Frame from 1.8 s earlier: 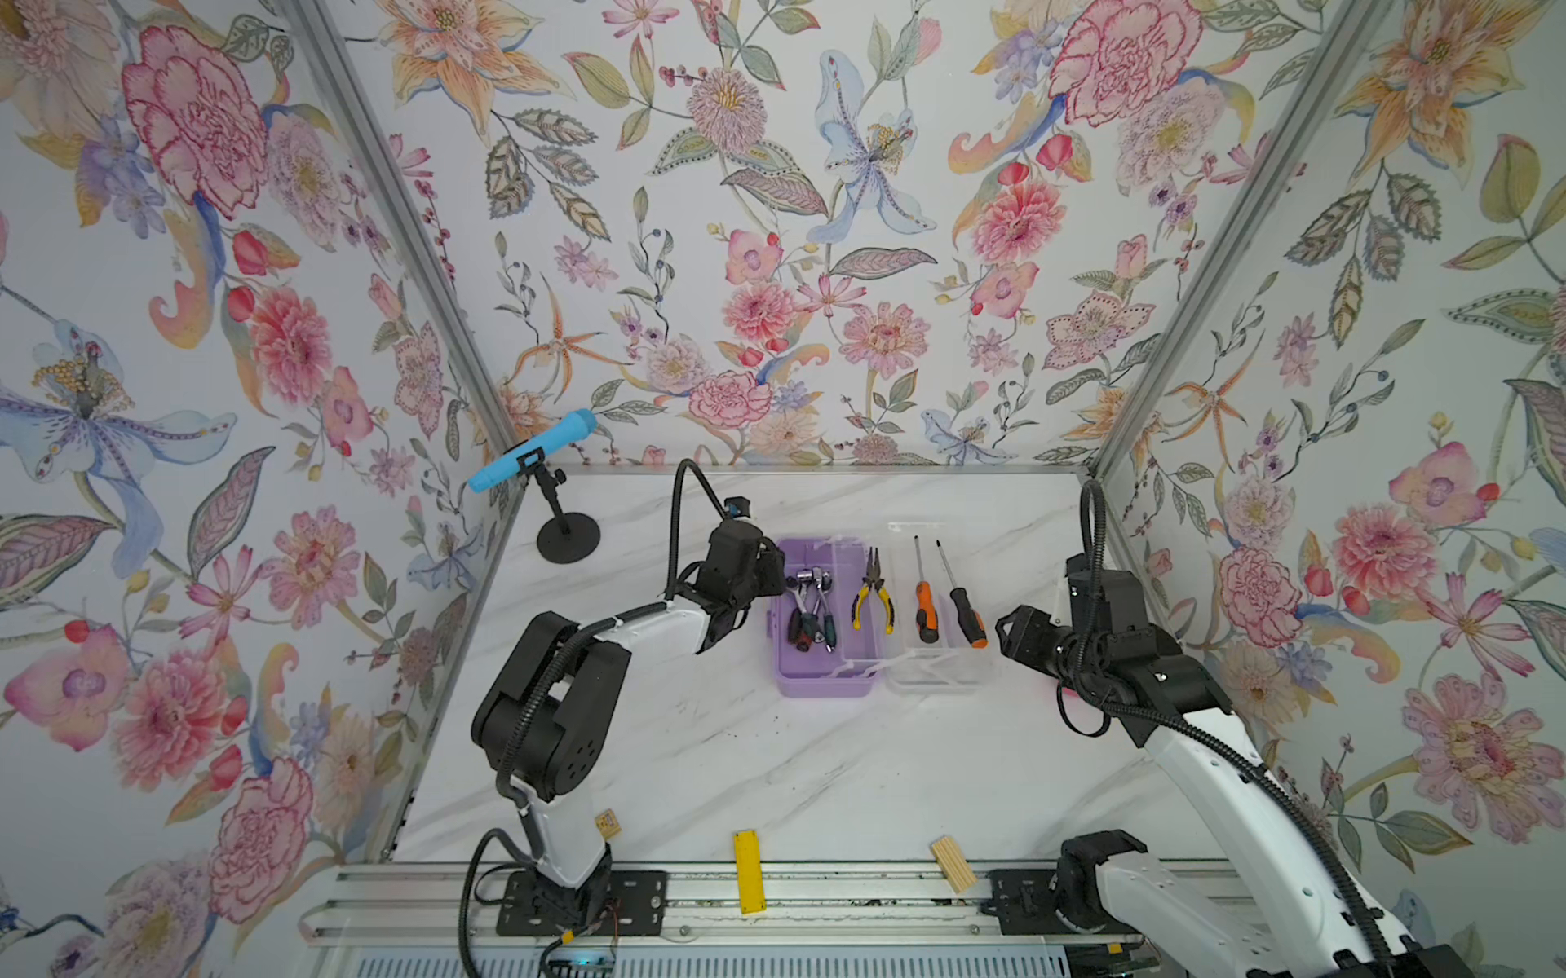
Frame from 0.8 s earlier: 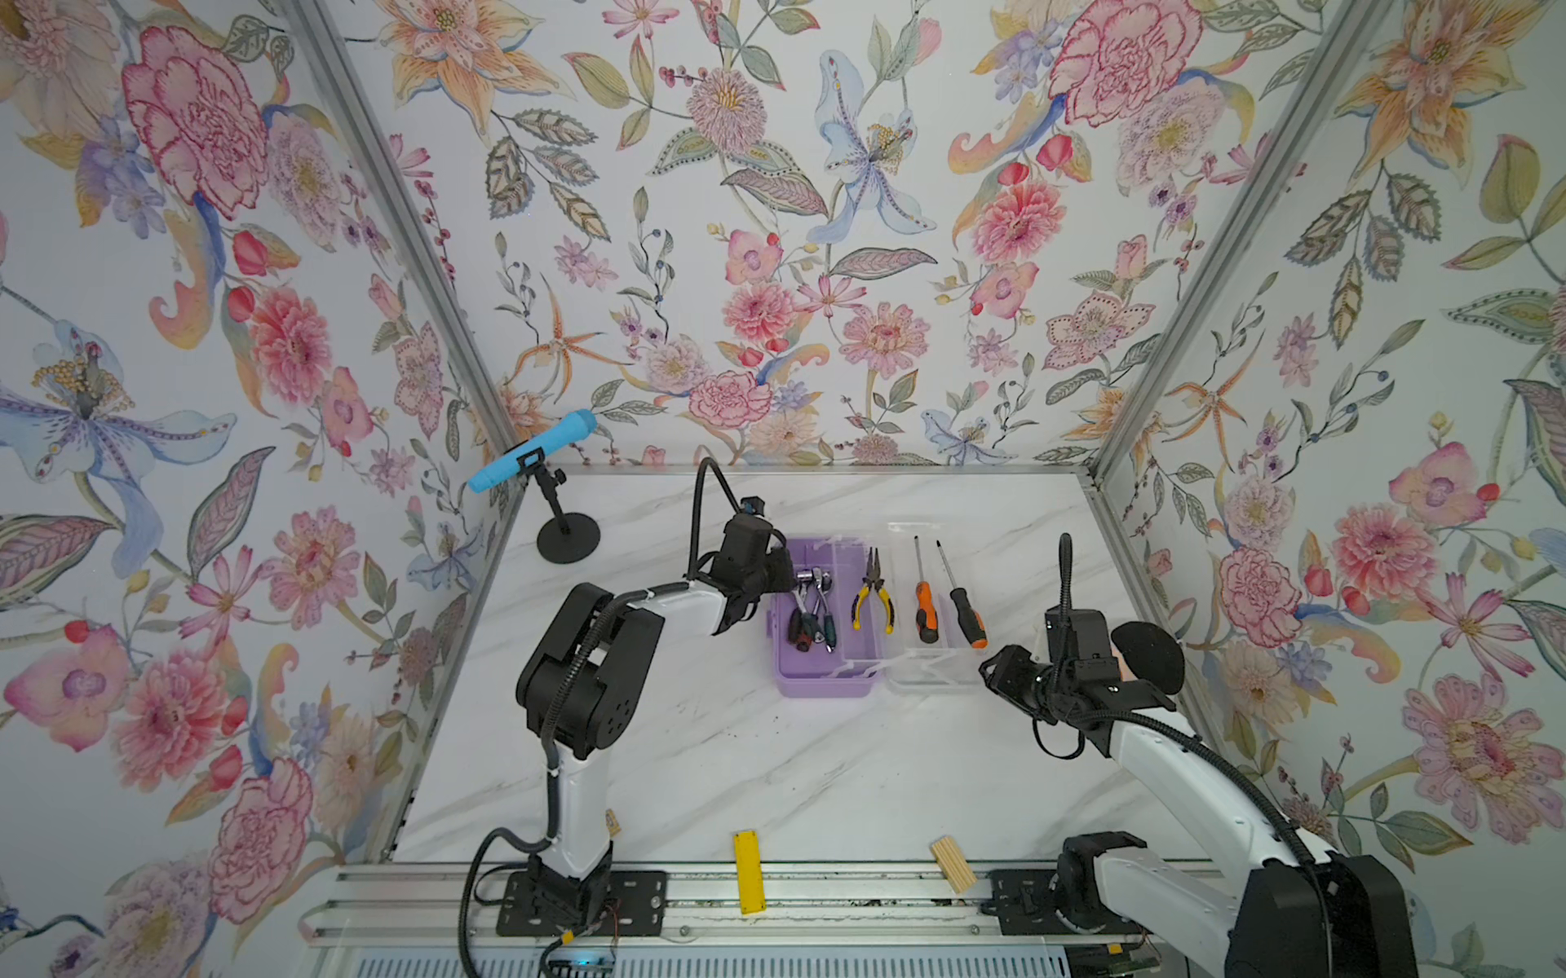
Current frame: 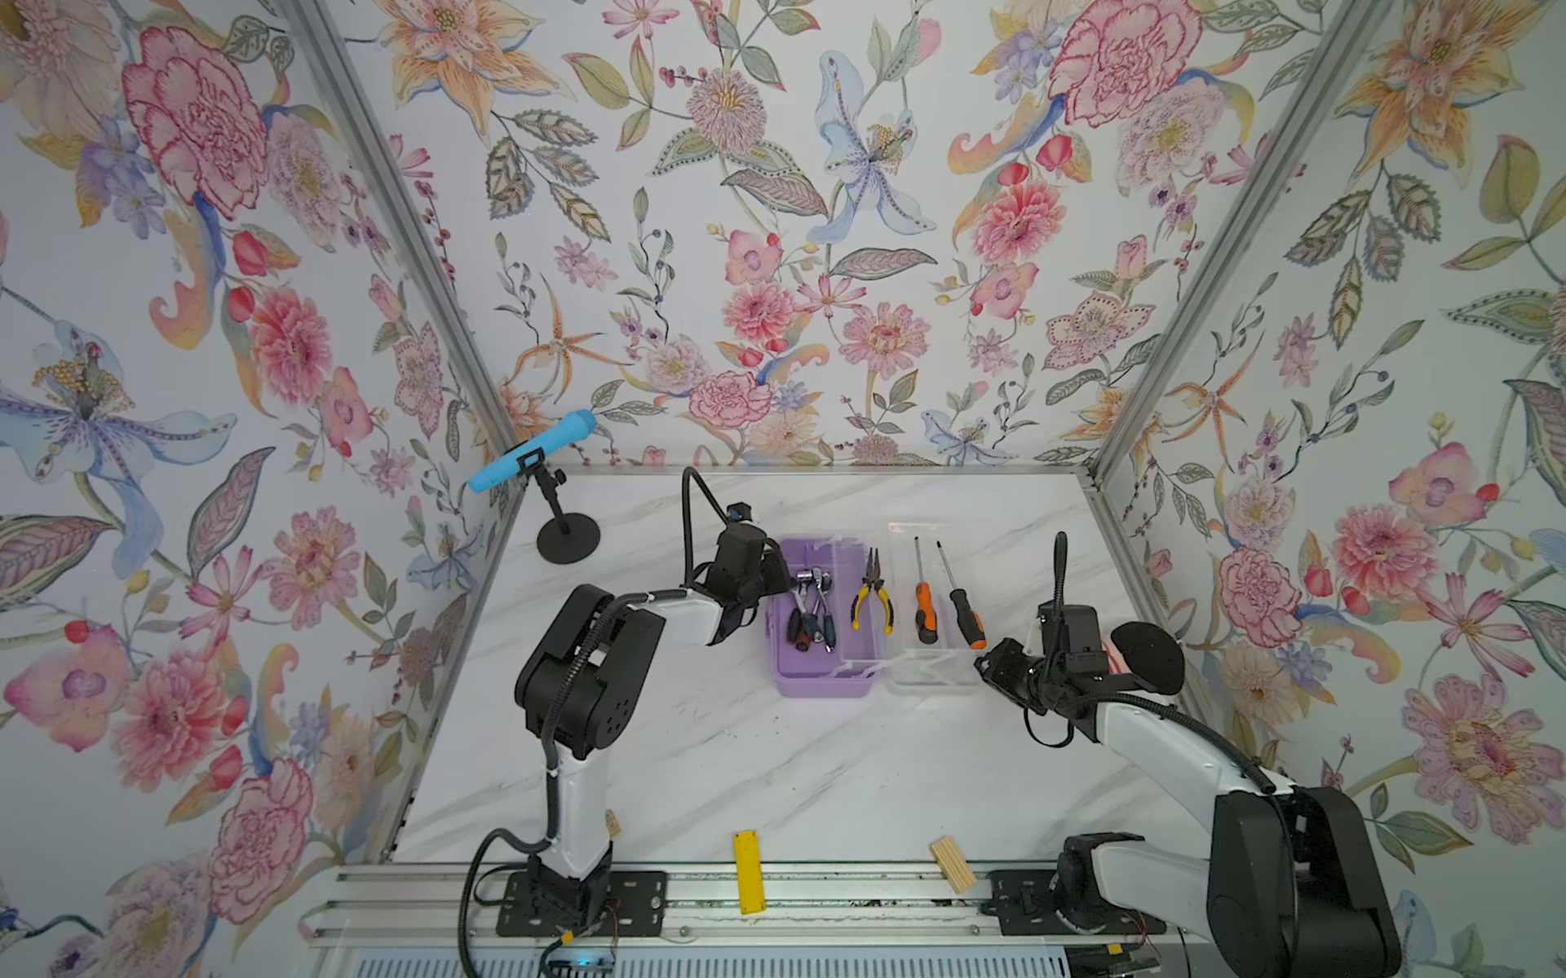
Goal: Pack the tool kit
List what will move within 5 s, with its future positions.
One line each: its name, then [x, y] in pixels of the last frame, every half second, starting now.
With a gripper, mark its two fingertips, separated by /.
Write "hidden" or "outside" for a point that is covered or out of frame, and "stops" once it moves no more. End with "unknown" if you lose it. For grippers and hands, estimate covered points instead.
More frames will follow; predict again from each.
purple toolbox with clear lid: [874, 616] [874, 616] [874, 615] [870, 612] [860, 609] [846, 609] [844, 613] [844, 635] [846, 653] [866, 634] [867, 630]
robot's left gripper: [780, 561]/[785, 560] [780, 561]/[785, 559] [779, 561]/[783, 559] [780, 562]/[785, 560] [779, 561]/[783, 559] [776, 561]/[780, 559] [781, 571]/[785, 569] [801, 583]/[805, 581] [810, 595]/[814, 593] [813, 576]/[816, 574] [783, 568]/[802, 556]
robot's right gripper: [978, 657]/[991, 667] [975, 661]/[981, 665] [976, 660]/[979, 662] [981, 649]/[984, 651] [970, 629]/[973, 630] [940, 608]/[942, 608] [892, 598]/[895, 597] [816, 636]/[833, 625] [795, 663]/[824, 641] [829, 680]/[858, 656] [858, 663]/[888, 647]

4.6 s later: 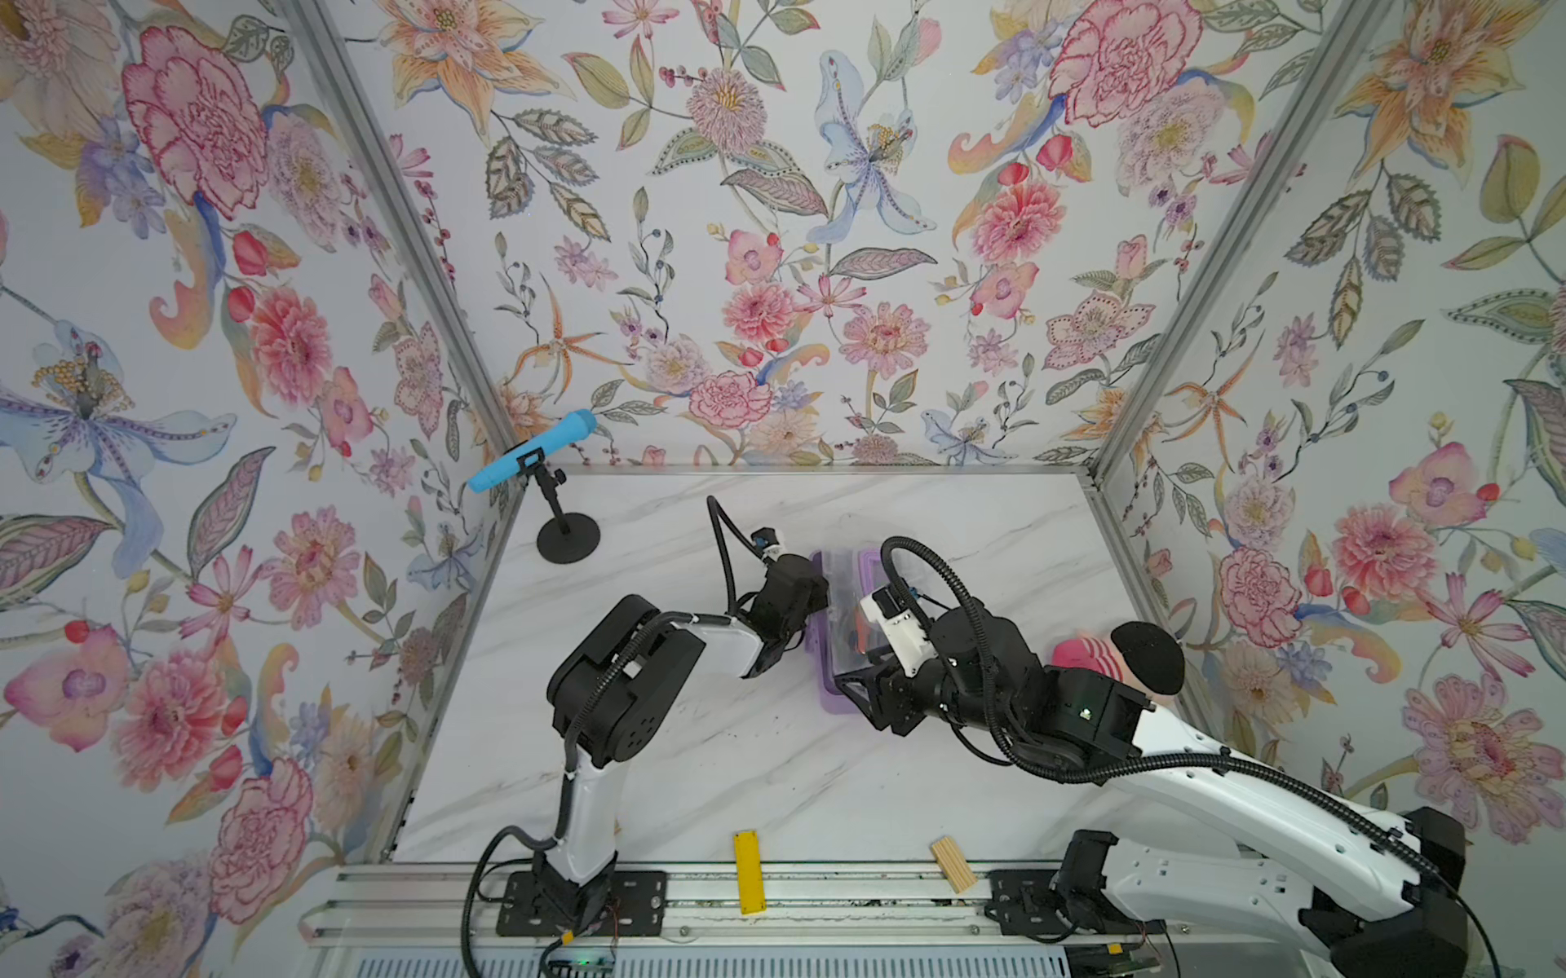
robot's left gripper: [813, 573]/[817, 571] [772, 559]/[792, 547] [765, 571]/[787, 561] [786, 644]/[813, 643] [796, 660]/[821, 659] [795, 661]/[819, 660] [793, 649]/[818, 649] [791, 645]/[816, 644] [784, 638]/[810, 637] [783, 633]/[810, 632] [781, 622]/[807, 620]
robot's right gripper: [836, 681]/[865, 658] [859, 659]/[889, 645] [861, 626]/[889, 619] [858, 602]/[876, 602] [854, 611]/[872, 611] stops

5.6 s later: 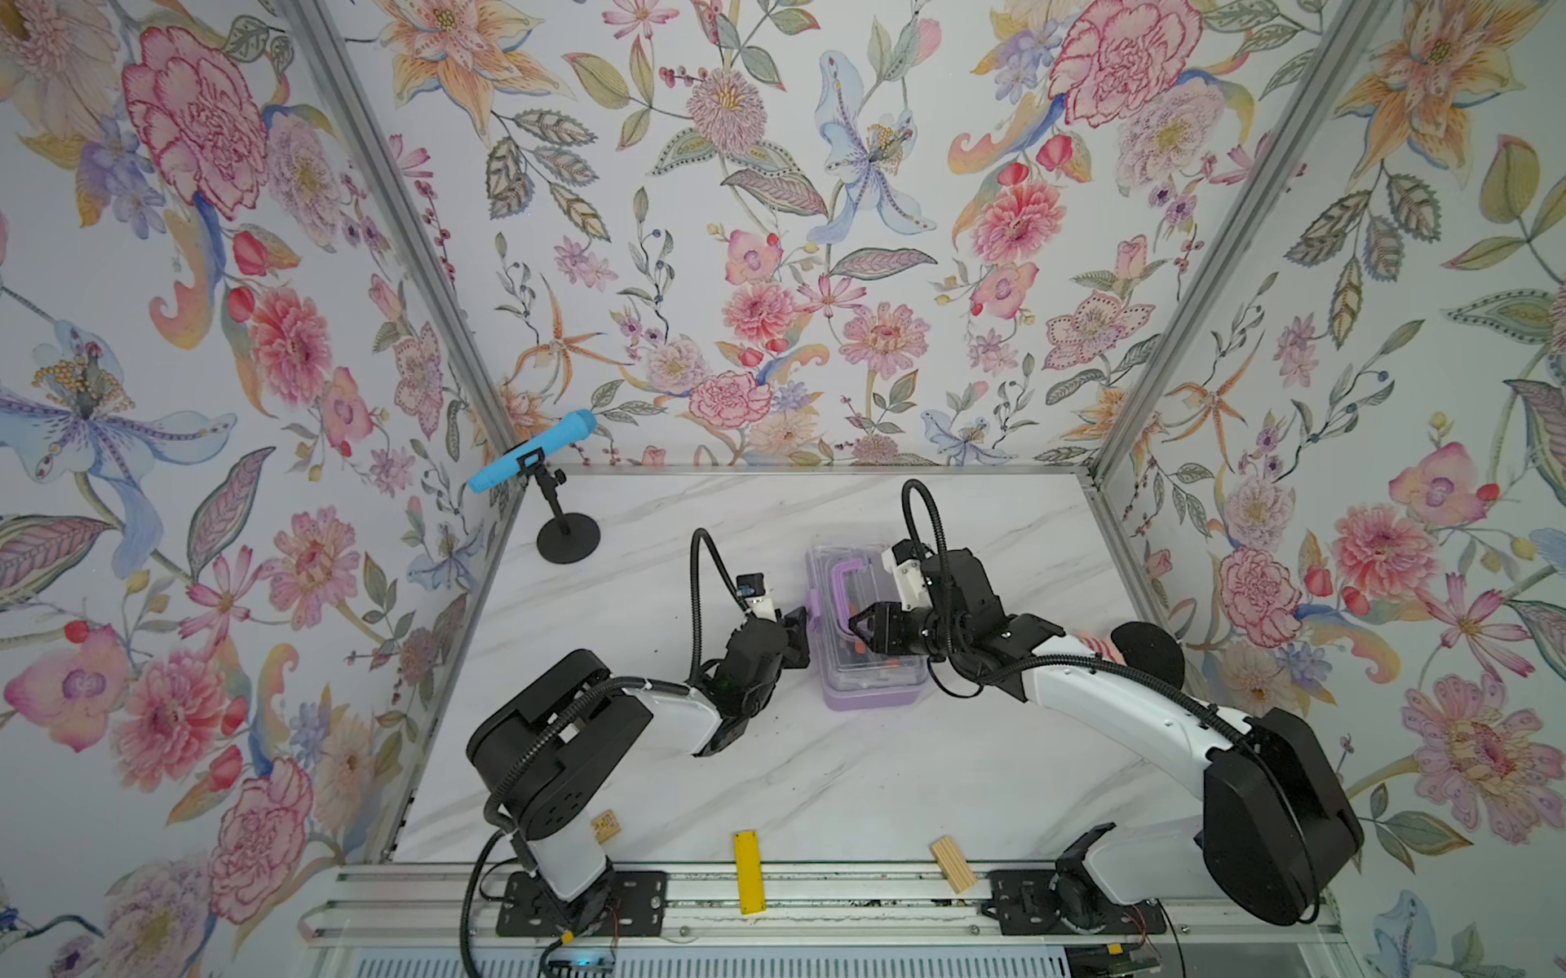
robot's left gripper: [785, 615]/[806, 610] [792, 613]/[807, 608] [796, 609]/[809, 604] [803, 606]/[812, 602] [802, 613]/[808, 610] [803, 613]/[809, 611] [804, 613]/[810, 610] [812, 611]/[817, 608] [815, 605]/[817, 603] stops

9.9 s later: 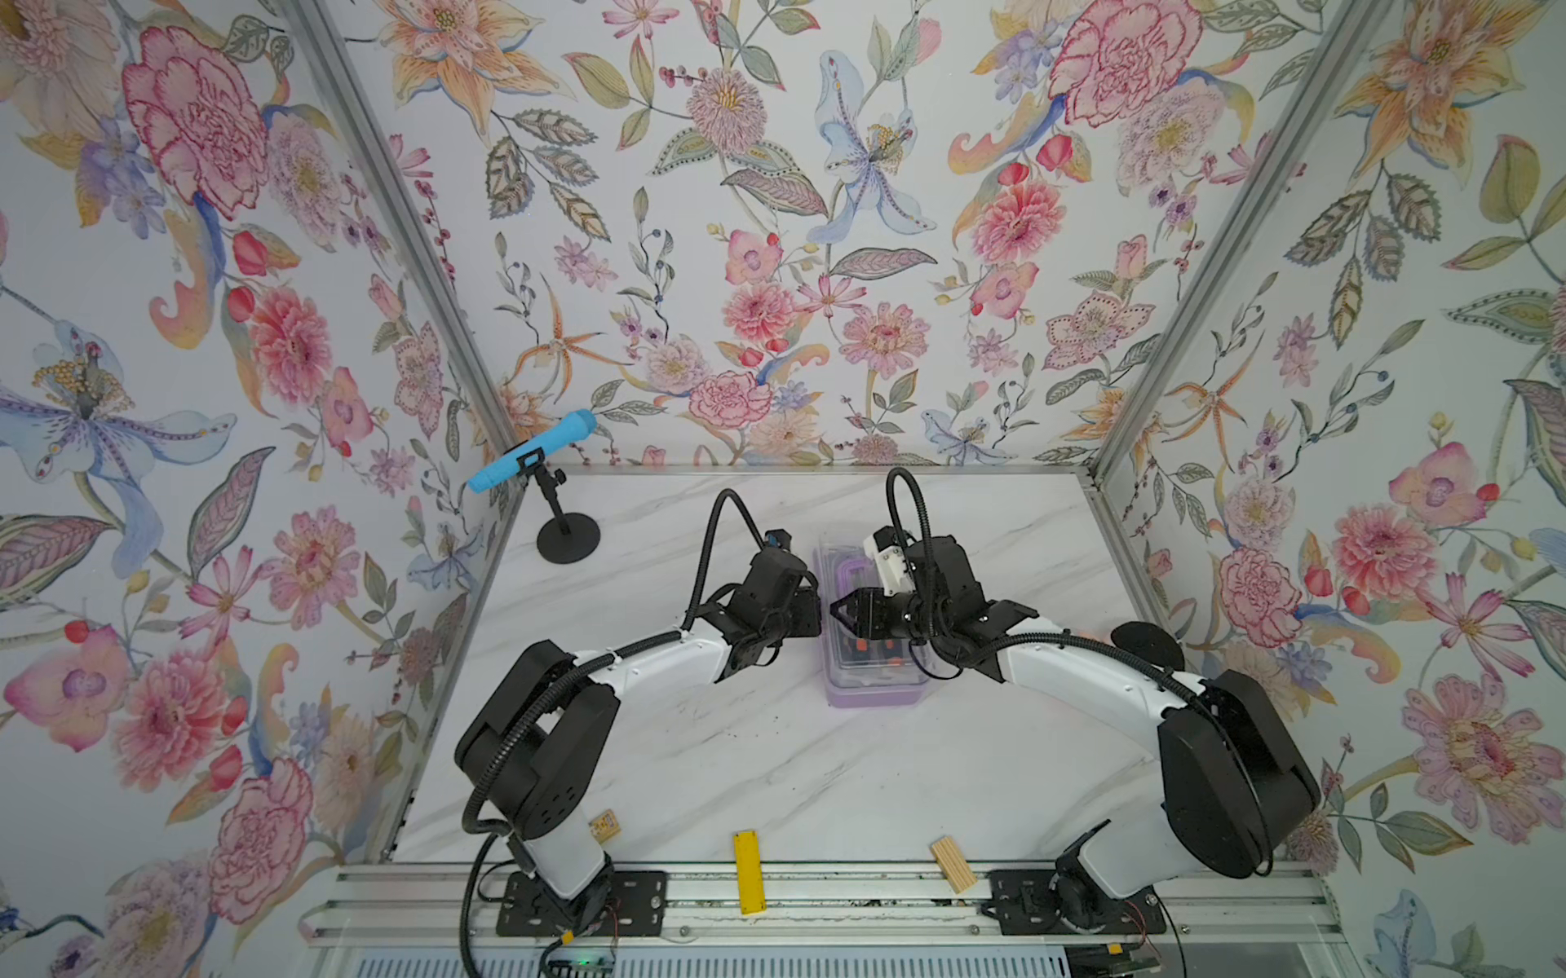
robot's left gripper: [808, 606]/[824, 602] [808, 612]/[825, 608] [803, 619]/[817, 616] [790, 627]/[802, 624] [787, 641]/[805, 635] [791, 633]/[809, 627] [789, 637]/[805, 630] stops

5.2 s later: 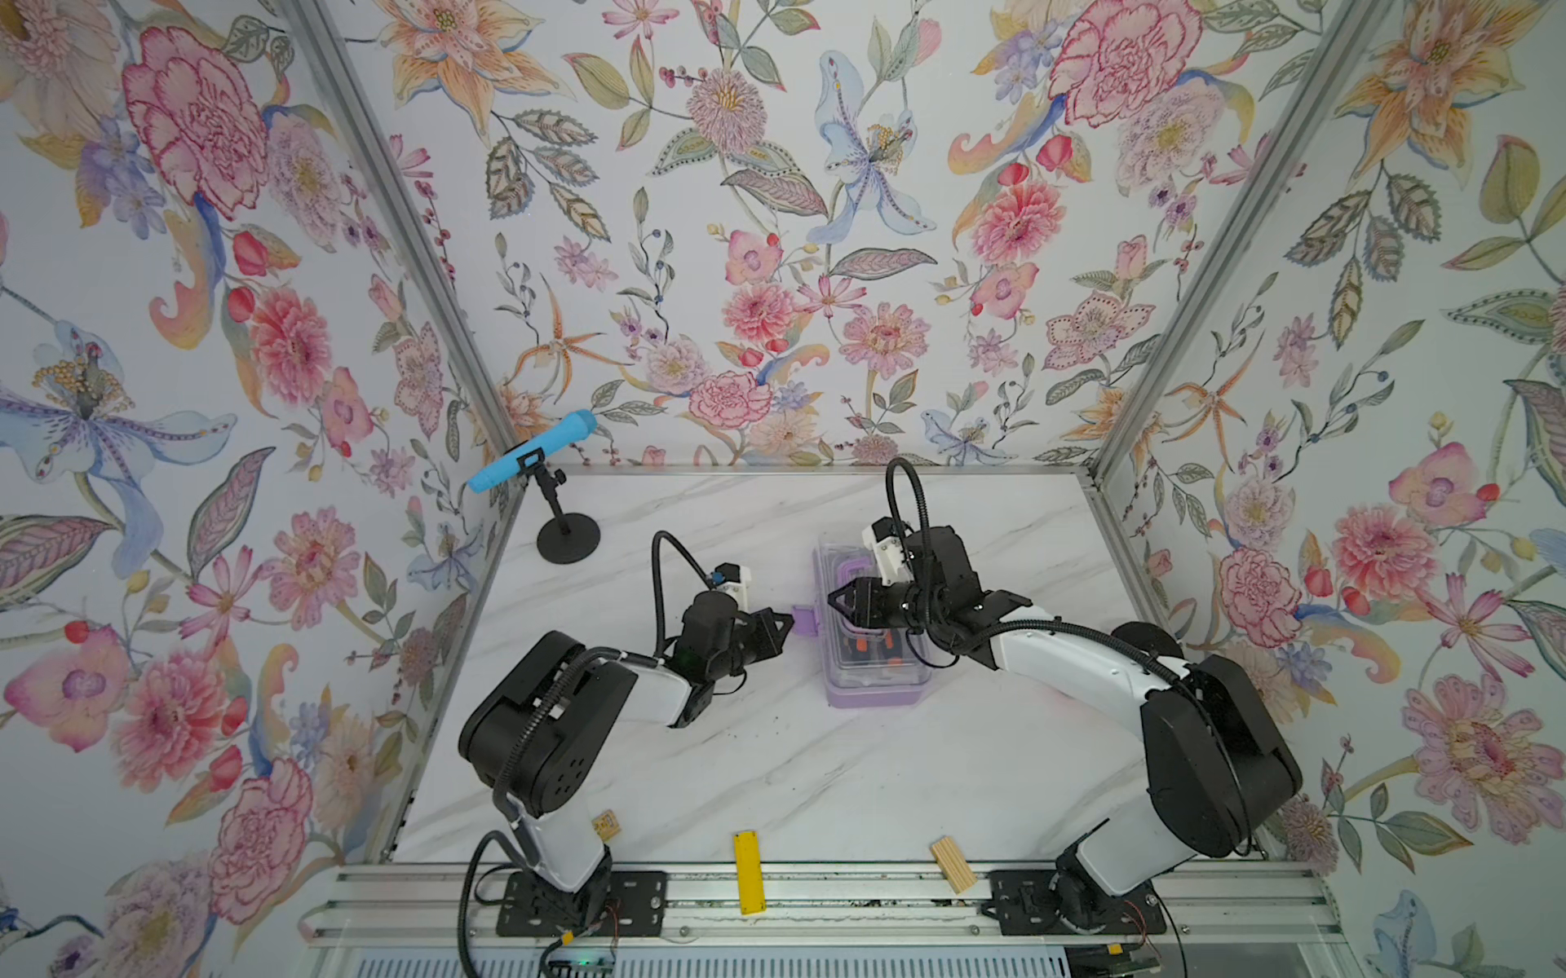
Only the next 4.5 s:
robot's left gripper: [795, 621]/[796, 621] [792, 607]/[804, 601] [783, 617]/[802, 608] [797, 621]/[808, 616] [799, 620]/[803, 618] [794, 618]/[798, 616] [795, 613]/[801, 610] [809, 608]/[819, 604] stops

